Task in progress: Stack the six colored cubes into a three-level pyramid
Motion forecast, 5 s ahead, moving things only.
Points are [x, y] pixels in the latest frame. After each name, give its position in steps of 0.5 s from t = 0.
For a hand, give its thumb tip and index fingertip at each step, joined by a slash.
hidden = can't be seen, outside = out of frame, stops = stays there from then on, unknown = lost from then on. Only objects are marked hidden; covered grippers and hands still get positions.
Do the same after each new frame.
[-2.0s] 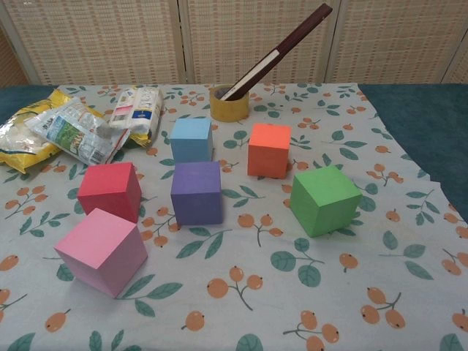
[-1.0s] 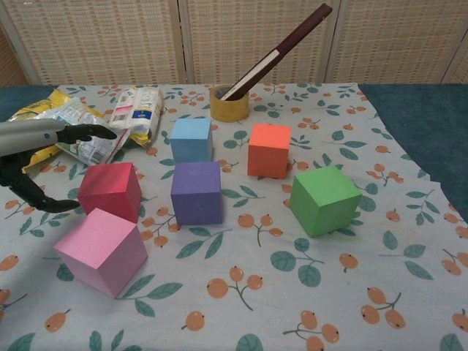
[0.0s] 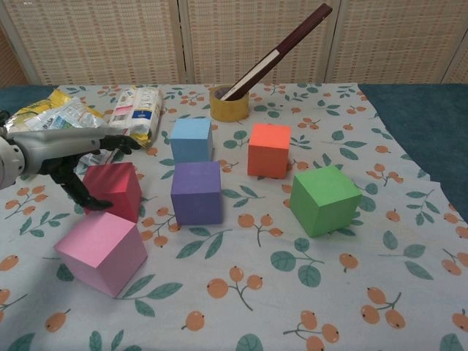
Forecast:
red cube: [110, 193] [110, 191] [124, 185] [140, 187] [144, 190] stops
left robot hand: [112, 204]/[140, 148] [110, 199]/[137, 143] [123, 194]/[153, 135] [140, 195]/[169, 138] [146, 198]/[174, 142] [149, 201]/[177, 144] [149, 203]/[179, 148] [146, 198]/[178, 142] [29, 200]/[71, 125] outside outside
right robot hand: outside outside outside outside outside outside outside outside outside [391, 206]/[330, 137] [351, 211]/[297, 149]

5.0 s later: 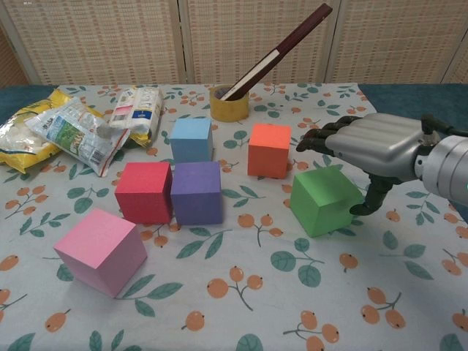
green cube: [325, 200] [324, 195] [301, 167] [260, 175] [255, 179] [246, 185] [243, 188] stops
right robot hand: [351, 211]/[297, 149] [346, 208]/[317, 163] [322, 181]/[302, 133] [278, 190]/[261, 143] [270, 193]/[254, 148] [259, 200]/[243, 154] [257, 200]/[239, 154] [257, 194]/[236, 144] [248, 200]/[208, 141] [215, 221]/[152, 159] [175, 242]/[109, 187]

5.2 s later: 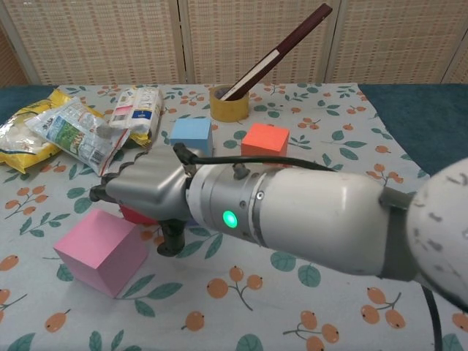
pink cube: [102, 252] [102, 252] [101, 251] [98, 209] [132, 131] [176, 112] [177, 127] [170, 141] [170, 143] hidden hidden
right robot hand: [159, 250]/[91, 197] [141, 258]/[70, 209] [126, 263]/[64, 220] [118, 222]/[74, 177] [146, 144]/[115, 93] [184, 122]/[163, 75] [183, 137]/[165, 91] [175, 151]/[159, 107] [174, 153]/[158, 109] [175, 164]/[158, 118] [175, 167]/[158, 123]

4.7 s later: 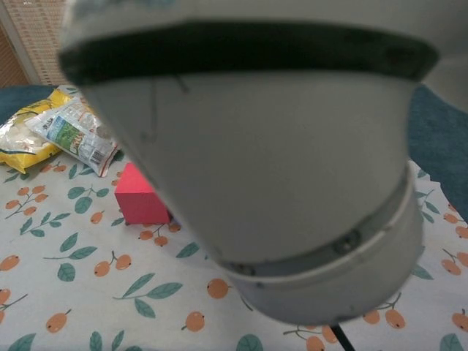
right robot hand: [175, 165]/[158, 121] [175, 169]/[158, 124] [178, 170]/[159, 124] [177, 169]/[153, 116] [167, 170]/[134, 104] [161, 171]/[127, 103] [153, 176]/[121, 107] [156, 177]/[126, 112] [153, 176]/[126, 115] [149, 179]/[125, 117] [146, 182]/[123, 119]

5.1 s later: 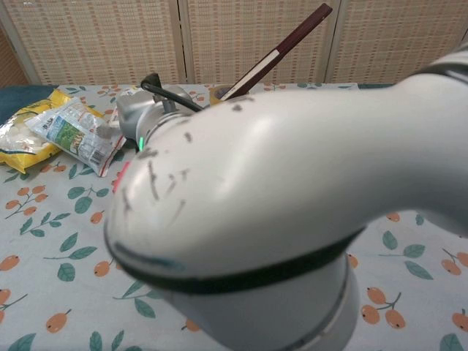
orange cube: hidden hidden hidden [265, 151] [265, 151] [265, 151] [266, 152] [268, 148] [260, 122] [263, 104] [263, 133]
right robot hand: [145, 183]/[122, 120] [139, 184]/[118, 120] [176, 155]/[145, 85] [261, 109]/[215, 50] [302, 130]/[242, 95] [292, 156]/[234, 131] [293, 156]/[239, 132] [286, 155]/[247, 132] [279, 132]/[240, 99] [286, 114]/[240, 85] [294, 137]/[235, 118]

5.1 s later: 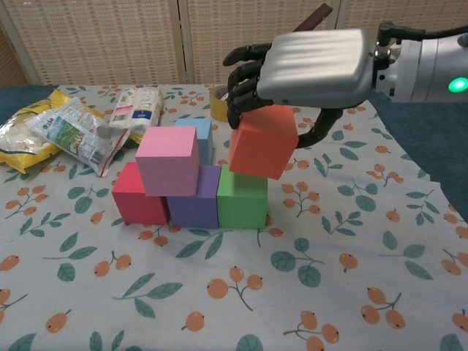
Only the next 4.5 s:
orange cube: [263, 140] [240, 161] [235, 154] [232, 153] [228, 154] stops
right robot hand: [295, 144]/[234, 127] [271, 163]/[210, 150] [265, 156]/[206, 140] [261, 156]/[202, 138] [258, 157]/[193, 134] [258, 158]/[177, 124] [271, 134]/[190, 82] [279, 113]/[264, 93] [235, 71]/[243, 102] [217, 97]/[231, 120]

